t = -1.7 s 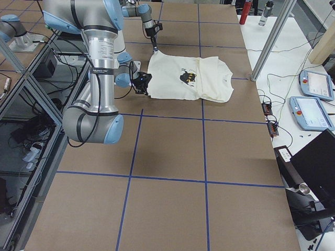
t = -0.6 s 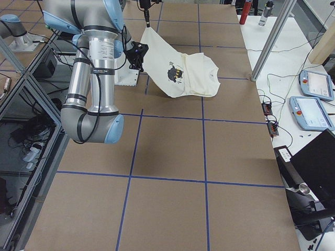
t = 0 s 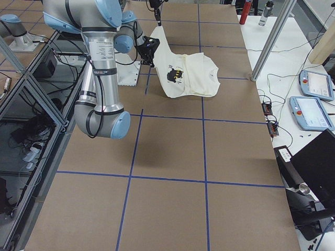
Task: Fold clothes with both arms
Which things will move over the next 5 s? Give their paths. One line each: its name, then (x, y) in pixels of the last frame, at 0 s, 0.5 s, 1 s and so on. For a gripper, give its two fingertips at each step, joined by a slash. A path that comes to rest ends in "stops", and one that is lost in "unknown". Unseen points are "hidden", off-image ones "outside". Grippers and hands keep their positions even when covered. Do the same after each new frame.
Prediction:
cream printed shirt: (184, 71) (187, 72) (191, 74) (194, 75) stops
robot's left gripper: (161, 26)/(161, 26) (174, 28)/(174, 28) (185, 33)/(185, 33) (197, 36)/(197, 36) (204, 42)/(204, 43) (206, 48)/(206, 48) (206, 48)/(206, 50) (200, 42)/(199, 48) (185, 47)/(184, 51) (178, 53)/(177, 56) (177, 54)/(176, 57)
robot's right gripper: (154, 67)/(154, 67) (169, 66)/(169, 66) (184, 70)/(184, 70) (199, 78)/(199, 78) (207, 82)/(207, 82) (210, 90)/(210, 90) (211, 90)/(210, 92) (215, 83)/(213, 92) (215, 83)/(215, 93) stops

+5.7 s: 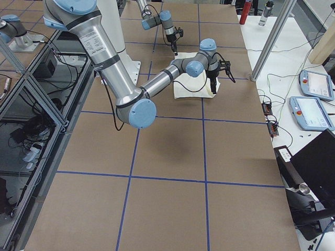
cream printed shirt: (196, 76) (197, 74) (200, 71) (207, 68) (209, 66) stops
robot's left gripper: (177, 56)/(177, 56) (179, 54)/(179, 54) (196, 48)/(195, 48) (218, 48)/(218, 48) (226, 45)/(225, 48) (225, 35)/(222, 42) (222, 33)/(218, 39) stops
robot's right gripper: (215, 83)/(215, 94) (215, 84)/(215, 94) (214, 85)/(214, 95) (215, 86)/(215, 96) (215, 85)/(215, 96) (213, 82)/(213, 93) (211, 78)/(209, 87) (206, 76)/(203, 83) (198, 76)/(196, 82) (195, 79)/(193, 83) (194, 80)/(192, 84)

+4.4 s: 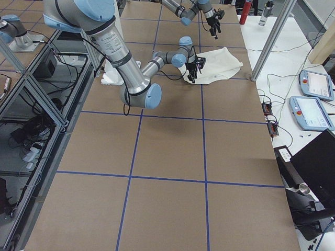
cream printed shirt: (209, 66) (209, 66) (207, 68) (204, 70) (201, 73) (197, 75) (192, 76) (189, 77) stops
robot's right gripper: (196, 79)/(194, 83) (194, 80)/(192, 84) (193, 81)/(192, 83) (193, 81)/(193, 81) (180, 81)/(180, 81) (164, 82)/(164, 82) (162, 78)/(162, 83) (160, 78)/(162, 86) (160, 80)/(162, 88) (162, 84)/(164, 91) (167, 91)/(169, 98)

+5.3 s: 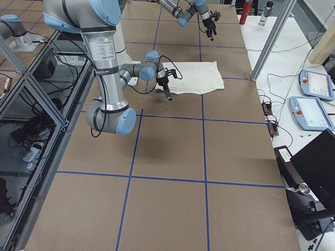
robot's left gripper: (215, 36)/(212, 41) (211, 38)/(209, 43) (186, 47)/(186, 48) (170, 52)/(172, 52) (163, 58)/(165, 58) (158, 61)/(160, 62) stops
robot's right gripper: (169, 94)/(171, 100) (174, 79)/(175, 87) (174, 71)/(172, 82) (176, 71)/(172, 83) (176, 71)/(172, 83) (176, 71)/(172, 83) (176, 72)/(172, 83) (176, 72)/(172, 83) (176, 72)/(172, 84) (177, 73)/(172, 85) (177, 76)/(171, 87)

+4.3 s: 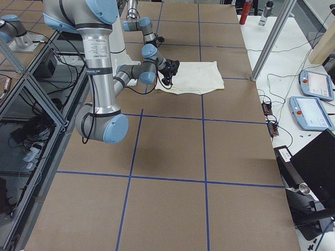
robot's right gripper: (177, 73)/(172, 84) (177, 75)/(172, 86) (175, 78)/(169, 88) (169, 77)/(163, 85) (163, 79)/(157, 86) (165, 82)/(159, 90) (167, 84)/(161, 91) (168, 85)/(162, 92) (167, 86)/(162, 92) (165, 88)/(164, 89) (165, 83)/(164, 83)

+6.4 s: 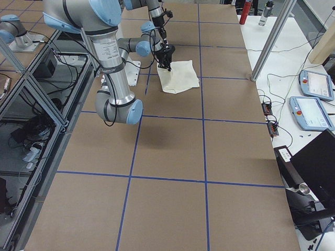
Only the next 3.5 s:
cream printed shirt: (176, 74) (178, 75) (180, 76) stops
robot's left gripper: (166, 44)/(166, 44) (178, 48)/(178, 48) (184, 53)/(184, 53) (186, 56)/(186, 56) (185, 53)/(186, 56) (188, 45)/(189, 50) stops
robot's right gripper: (170, 71)/(170, 71) (180, 78)/(179, 79) (186, 80)/(186, 81) (189, 83)/(189, 83) (192, 76)/(189, 82) (186, 68)/(183, 77) (181, 73)/(181, 81) (189, 79)/(189, 86)

